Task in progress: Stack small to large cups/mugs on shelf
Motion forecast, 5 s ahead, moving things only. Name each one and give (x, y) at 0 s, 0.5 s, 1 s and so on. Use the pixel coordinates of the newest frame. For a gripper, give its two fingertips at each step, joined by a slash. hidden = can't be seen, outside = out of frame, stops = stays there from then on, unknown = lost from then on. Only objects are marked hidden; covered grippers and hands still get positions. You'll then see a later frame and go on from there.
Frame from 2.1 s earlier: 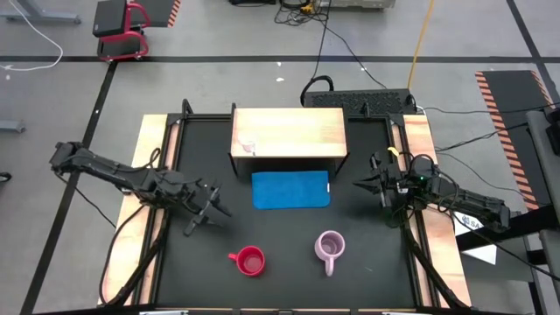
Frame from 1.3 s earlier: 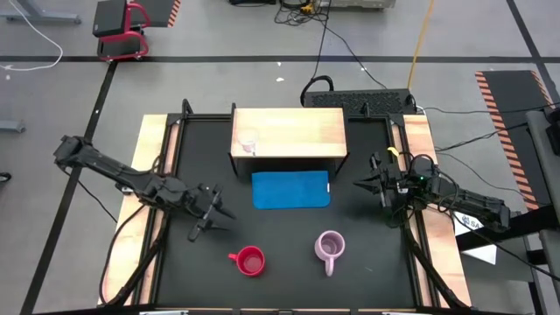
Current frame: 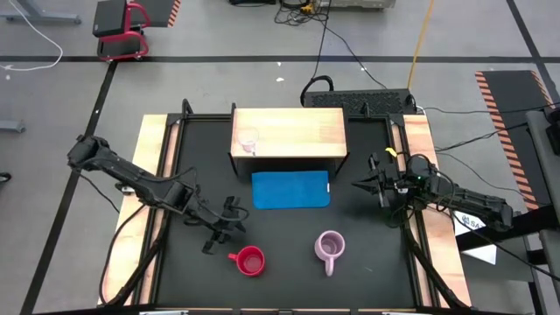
left gripper: (246, 232)/(232, 240) (246, 231)/(231, 240) (250, 235)/(237, 244) (256, 244)/(244, 254) (260, 248)/(248, 257) (259, 248)/(248, 256) stops

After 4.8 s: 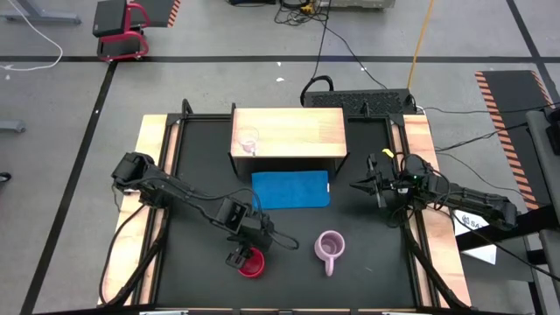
red mug: (250, 262) (250, 262) (255, 262) (260, 262) (261, 254) (254, 234) (250, 220) (246, 206) (249, 201) (241, 193) (236, 191)
left gripper: (257, 251)/(252, 257) (256, 252)/(253, 255) (260, 251)/(257, 255) (264, 251)/(261, 254) (265, 242)/(261, 246) (259, 223)/(256, 227) (252, 207)/(250, 211) (245, 191)/(243, 195) (244, 186)/(243, 189) (232, 179)/(232, 183) (227, 179)/(227, 182)

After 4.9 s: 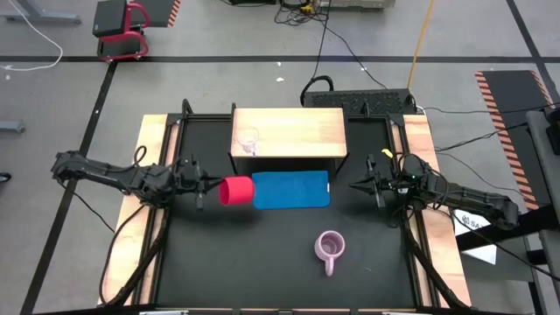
red mug: (236, 191) (237, 191) (237, 191) (239, 192) (248, 183) (261, 165) (272, 145) (281, 128) (284, 123) stops
left gripper: (227, 179)/(227, 182) (227, 179)/(227, 182) (227, 179)/(227, 183) (229, 179)/(229, 183) (238, 170)/(238, 174) (251, 153)/(251, 156) (263, 132)/(262, 136) (273, 115)/(272, 118) (277, 110)/(276, 113) (281, 106)/(279, 110) (282, 108)/(279, 111)

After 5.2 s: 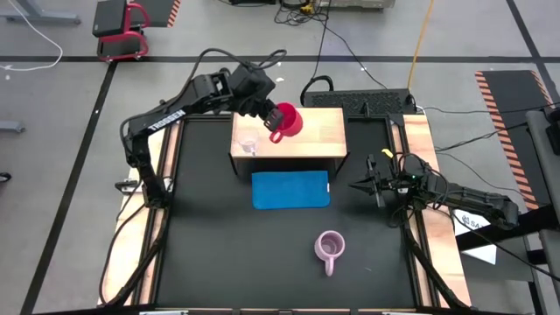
red mug: (285, 122) (285, 127) (285, 134) (280, 140) (279, 143) (279, 144) (279, 146) (279, 148) (279, 146) (280, 143) (280, 141)
left gripper: (282, 108)/(279, 112) (283, 115)/(281, 118) (285, 123)/(283, 126) (281, 129)/(278, 132) (280, 132)/(277, 135) (280, 134)/(277, 137) (280, 135)/(277, 139) (280, 137)/(277, 141) (280, 135)/(278, 139) (281, 132)/(278, 136) (282, 129)/(279, 133)

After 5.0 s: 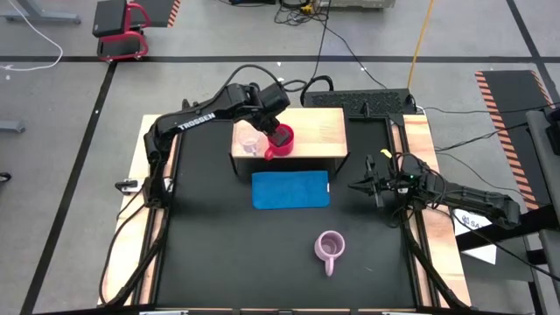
left gripper: (282, 129)/(279, 133) (282, 130)/(279, 133) (282, 130)/(279, 134) (283, 130)/(279, 135) (285, 129)/(278, 136) (286, 128)/(277, 137) (281, 125)/(271, 133) (259, 121)/(250, 130) (222, 122)/(214, 132) (210, 126)/(205, 134) (218, 138)/(215, 142)

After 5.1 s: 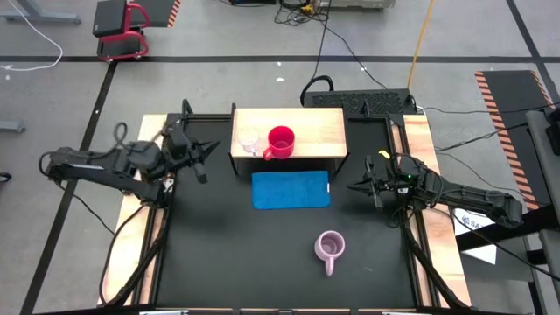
left gripper: (220, 141)/(218, 144) (222, 150)/(220, 153) (220, 151)/(219, 155) (221, 153)/(220, 157) stops
right gripper: (346, 185)/(346, 186) (346, 185)/(346, 186) (346, 182)/(346, 184) (343, 182)/(343, 184) (337, 177)/(337, 179) (331, 171)/(331, 174) (328, 169)/(328, 172) (328, 170)/(328, 172) stops

